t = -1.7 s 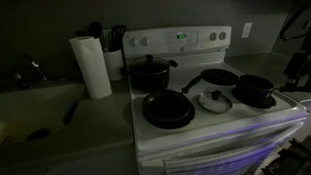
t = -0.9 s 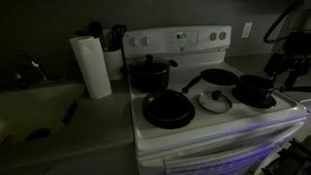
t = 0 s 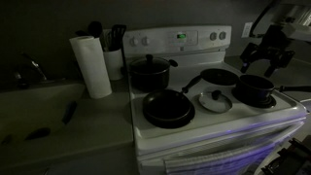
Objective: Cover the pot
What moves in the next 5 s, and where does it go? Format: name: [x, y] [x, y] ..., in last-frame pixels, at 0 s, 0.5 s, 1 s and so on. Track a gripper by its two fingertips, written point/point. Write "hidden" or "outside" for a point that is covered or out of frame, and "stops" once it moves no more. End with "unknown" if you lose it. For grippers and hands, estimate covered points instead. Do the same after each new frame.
small glass lid with black knob: [215, 102] [215, 102] [215, 102] [215, 102] [215, 102] [215, 102] [215, 102] [215, 102] [214, 101] [215, 101] [218, 92]
gripper: [265, 76]/[243, 72] [239, 76]/[220, 71] [222, 82]/[204, 77] [229, 87]/[208, 82] [235, 93]/[214, 86] [228, 94]/[209, 88] [222, 96]/[203, 89] [224, 101]/[205, 93] [220, 101]/[208, 96] [218, 99]/[210, 96] [223, 91]/[214, 89]

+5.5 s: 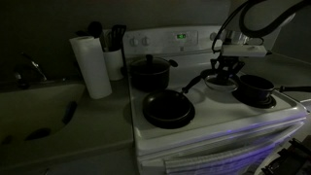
small glass lid with black knob: [221, 82] [226, 72] [239, 73] [252, 76] [264, 78] [264, 78] [260, 78] [258, 80] [259, 81] stops
gripper: [225, 80]/[217, 80] [230, 68]/[222, 68] [245, 60]/[236, 60] [265, 69]/[255, 69] [270, 74]/[261, 73] [269, 74]/[260, 72] [265, 74]/[256, 72] [264, 77]/[256, 75] [264, 78]/[256, 76] [266, 80]/[257, 78] [264, 80]/[255, 79]

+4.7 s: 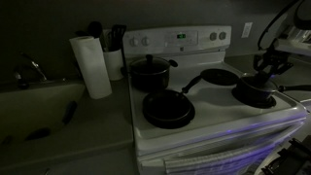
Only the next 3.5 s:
small black saucepan: [258, 89] [259, 90] [264, 91] [265, 91] [261, 90] [259, 90] stops
gripper: [265, 80]/[256, 78] [264, 81]/[255, 79] [271, 82]/[261, 82] [271, 81]/[262, 80] [266, 80]/[257, 79] [263, 80]/[254, 79] [264, 80]/[245, 77] [266, 76]/[245, 74]

